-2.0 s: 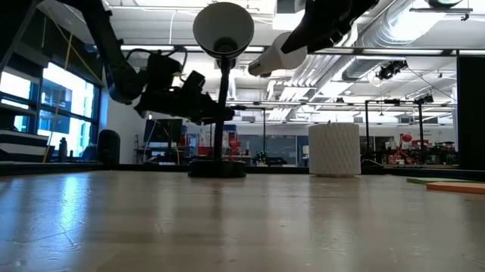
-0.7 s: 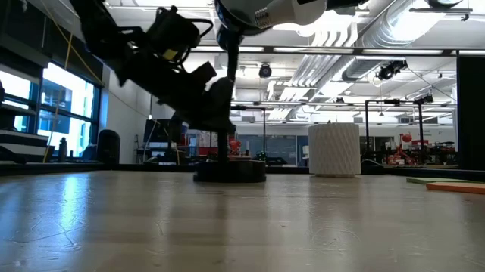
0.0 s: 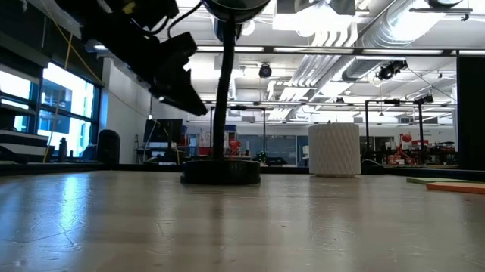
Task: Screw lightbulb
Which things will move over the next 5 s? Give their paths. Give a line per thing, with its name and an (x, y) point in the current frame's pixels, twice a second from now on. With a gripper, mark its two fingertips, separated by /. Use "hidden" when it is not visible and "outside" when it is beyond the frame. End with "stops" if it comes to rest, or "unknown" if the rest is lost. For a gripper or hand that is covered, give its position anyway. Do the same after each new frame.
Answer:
black gooseneck desk lamp: (227, 73) (237, 71) (234, 71) (236, 71) (238, 70) (240, 70) (241, 70) (225, 71) (214, 70) stops
robot's left gripper: (202, 113)/(207, 113) (223, 143)/(219, 143) (198, 168)/(192, 167) (233, 144)/(230, 139) (217, 108)/(215, 103) (248, 98)/(239, 86) (251, 104)/(250, 101) (221, 102)/(224, 100) (189, 103)/(196, 98) (184, 53)/(183, 39) (206, 32)/(197, 15)

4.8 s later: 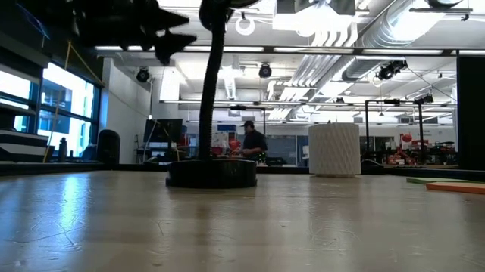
robot's left gripper: (198, 35)/(190, 19) (219, 39)/(208, 21) outside (197, 34)/(187, 19) (220, 45)/(204, 24) (225, 23)/outside (228, 10)/outside outside outside (220, 3)/outside (218, 0)/outside

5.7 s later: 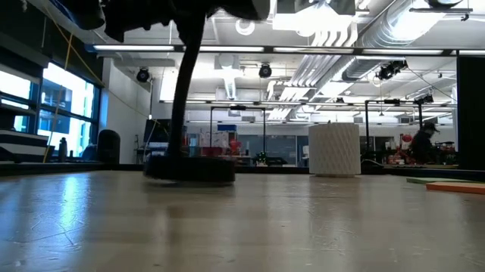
black gooseneck desk lamp: (202, 74) (202, 78) (201, 76) (205, 77) (209, 79) (213, 81) (217, 82) (221, 81) (223, 81) (220, 80) (218, 80)
robot's left gripper: (219, 7)/outside (212, 13)/outside (225, 17)/outside (230, 19)/outside (234, 22)/outside (240, 25)/outside (240, 23)/(222, 0) (237, 20)/(218, 1) (237, 19)/(217, 3) (235, 18)/outside (236, 17)/outside
robot's right gripper: outside outside outside outside (242, 5)/outside (240, 15)/(252, 3) (230, 20)/(250, 29) (224, 3)/(243, 32) outside/(239, 19) outside/(240, 13) outside/(247, 10)

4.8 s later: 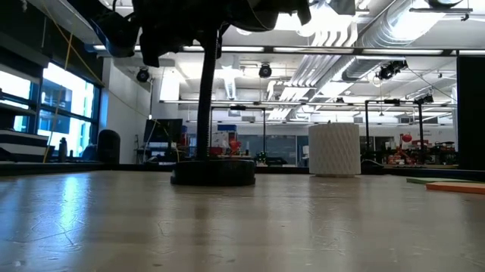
black gooseneck desk lamp: (218, 80) (217, 80) (212, 79) (207, 78) (209, 80) (213, 84) (216, 86) stops
white light bulb: hidden hidden hidden hidden (248, 1) hidden hidden hidden (303, 40) (308, 73) (305, 47)
robot's left gripper: (235, 17)/outside (236, 18)/outside (227, 14)/outside (218, 18)/outside (217, 34)/(197, 11) (218, 39)/(203, 17) (220, 43)/(207, 20) (222, 51)/(213, 29) (221, 50)/(211, 28) (203, 76)/(203, 59) (169, 94)/(174, 88)
robot's right gripper: outside/(244, 5) outside/(249, 13) outside outside outside outside outside outside/(296, 1) (303, 39)/(316, 50) (296, 72)/(309, 85) (290, 62)/(302, 74)

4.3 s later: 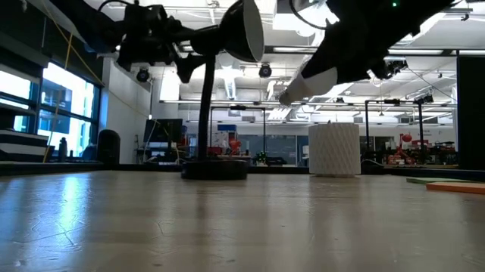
black gooseneck desk lamp: (218, 88) (219, 88) (219, 88) (221, 88) (227, 87) (232, 85) (233, 82) (232, 80) (232, 78) (232, 78) (237, 79)
white light bulb: (309, 83) (306, 58) (303, 32) (303, 16) (300, 16) (293, 17) hidden hidden hidden hidden hidden
robot's left gripper: (212, 59)/(205, 38) (168, 87)/(175, 80) (181, 95)/(191, 90) (211, 92)/(222, 87) (228, 87)/(239, 78) (236, 83)/(241, 79) (234, 71)/(237, 69) (230, 68)/(237, 64) (204, 86)/(210, 80) (202, 86)/(206, 80) (220, 34)/(215, 20)
robot's right gripper: (302, 75)/(316, 85) (297, 74)/(309, 86) (292, 18)/(302, 33) (298, 4)/(309, 20) (291, 1)/(303, 16) outside/(300, 11) outside outside outside outside outside

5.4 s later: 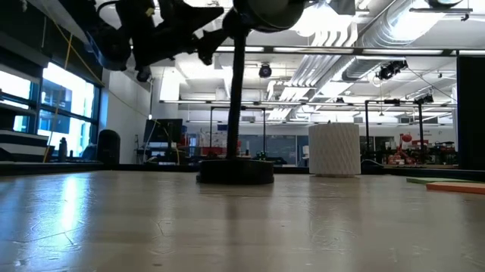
black gooseneck desk lamp: (243, 79) (256, 79) (259, 79) (260, 79) (257, 80) (257, 81) (257, 81) (253, 81) (248, 81) (242, 81) (239, 82)
robot's left gripper: (235, 28)/(226, 10) (230, 3)/outside (235, 18)/outside (239, 15)/outside (242, 20)/(230, 8) (227, 43)/(224, 43) (230, 32)/(222, 28) (230, 34)/(222, 29) stops
robot's right gripper: outside/(275, 0) outside outside/(278, 1) outside/(280, 7) outside/(273, 21) outside/(270, 22) outside/(269, 23) outside/(264, 22) outside/(255, 27) outside/(248, 25) outside/(239, 20)

